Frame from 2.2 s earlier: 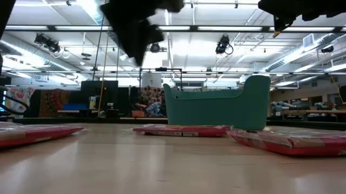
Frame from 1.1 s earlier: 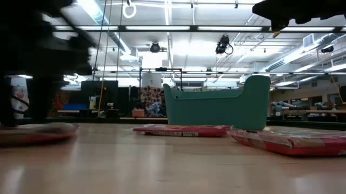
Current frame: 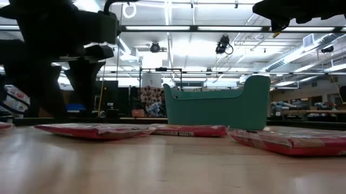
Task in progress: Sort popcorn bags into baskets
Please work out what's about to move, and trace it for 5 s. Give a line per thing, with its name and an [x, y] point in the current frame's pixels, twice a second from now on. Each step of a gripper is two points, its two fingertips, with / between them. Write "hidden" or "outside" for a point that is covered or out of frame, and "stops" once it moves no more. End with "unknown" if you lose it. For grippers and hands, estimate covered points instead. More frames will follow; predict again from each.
red popcorn bag: [96, 131] [96, 130] [103, 122] [142, 94] [188, 70] [210, 81] hidden hidden hidden hidden hidden
robot's left gripper: [91, 112]/[67, 124] [89, 129]/[63, 146] [76, 138]/[75, 139] [135, 69]/[135, 69] [184, 50]/[184, 50] [209, 78]/[209, 78] [215, 79]/[214, 84] [207, 75]/[205, 75] [196, 102]/[191, 106] [186, 123]/[180, 134] [181, 134]/[179, 137]

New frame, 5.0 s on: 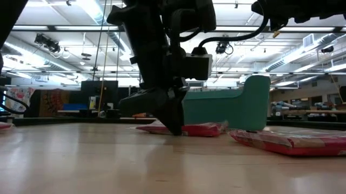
red popcorn bag: [183, 129] [187, 112] [198, 70] [209, 55] [212, 66] [211, 83] [211, 97] stops
red popcorn bag: [4, 126] [4, 126] [4, 126] [4, 126] [4, 126] [4, 126] [4, 126] [4, 126] [4, 126] [57, 128] [99, 129]
robot's left gripper: [181, 134]/[179, 137] [182, 108]/[182, 108] [197, 43]/[197, 43] [201, 38]/[201, 38] [210, 56]/[210, 56] [213, 70]/[213, 71] [205, 55]/[205, 53] [92, 67]/[83, 58] outside [8, 141]/outside [125, 110]/[120, 117]
robot's right gripper: [254, 7]/[252, 9] [254, 7]/[252, 9] [254, 7]/[252, 8] [253, 7]/[252, 8] [256, 3]/[254, 5] [256, 3]/[254, 5] [257, 3]/[255, 5] [257, 1]/[255, 3] stops

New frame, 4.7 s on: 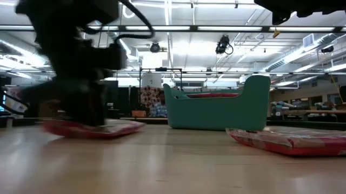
red popcorn bag: [93, 129] [104, 129] [111, 129] [120, 120] [139, 96] [158, 72] [176, 62] [190, 73] [201, 81] [206, 86] [211, 92]
robot's left gripper: [97, 131]/[90, 138] [111, 110]/[101, 116] [83, 124]/[63, 135] [97, 123]/[76, 137] [95, 136]/[92, 139] [149, 67]/[149, 67] [178, 8]/[178, 8] [188, 31]/[188, 31] [215, 56]/[215, 56] [230, 74]/[231, 74] [226, 38]/[229, 34]
robot's right gripper: outside/[255, 0] [257, 1]/[255, 3] outside/[256, 1] outside/[256, 1] outside/[256, 1] outside/[256, 1] outside/[256, 1] outside/[256, 0] outside/[256, 1] outside/[256, 1] [258, 8]/[256, 10]

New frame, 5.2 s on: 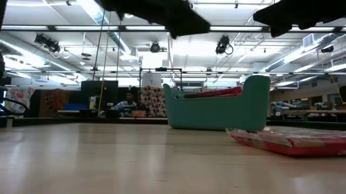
red popcorn bag: [293, 142] [293, 142] [293, 142] [293, 142] [294, 141] [294, 141] [294, 142] [300, 141] [286, 130] [251, 106] [207, 67]
robot's left gripper: [211, 28]/[213, 25] [184, 31]/[185, 28] [164, 25]/[164, 22] [139, 12]/[138, 8] [126, 16]/[125, 13] [126, 18]/[125, 15] [125, 20]/[124, 17] [125, 22]/[124, 19] stops
robot's right gripper: [256, 16]/[254, 18] [232, 36]/[230, 38] [257, 85]/[249, 90] [294, 122]/[281, 123] [302, 139]/[287, 138] [295, 133]/[292, 133] [300, 131]/[291, 131] [310, 143]/[297, 144] [298, 140]/[297, 140] [229, 82]/[229, 82] [202, 50]/[202, 50]

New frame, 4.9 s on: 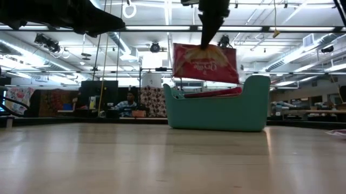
red popcorn bag: [206, 64] [211, 80] [216, 87] [217, 89] stops
red popcorn bag: [339, 133] [339, 133] [339, 133] [339, 133] [339, 133] [339, 133] [338, 132] [336, 131] [333, 129] [325, 130] [308, 134]
robot's left gripper: [125, 24]/[124, 21] [125, 26]/[124, 24] [125, 27]/[123, 25] [125, 28]/[123, 26] [124, 29]/[123, 27] stops
robot's right gripper: [204, 48]/[204, 48] [208, 66]/[208, 66] [221, 81]/[223, 82] [223, 53]/[223, 56] [307, 70]/[300, 73] outside outside outside outside outside [315, 61]/[314, 61]

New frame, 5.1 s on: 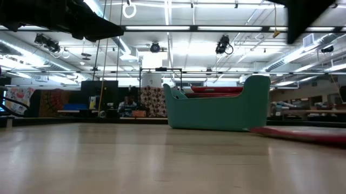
robot's right gripper: [291, 46]/[291, 46] [269, 57]/[263, 59] [305, 111]/[287, 111] [287, 128]/[286, 118] [294, 137]/[294, 124] [315, 146]/[311, 137] [325, 124]/[325, 124] [314, 83]/[313, 82] outside/[345, 109] outside outside

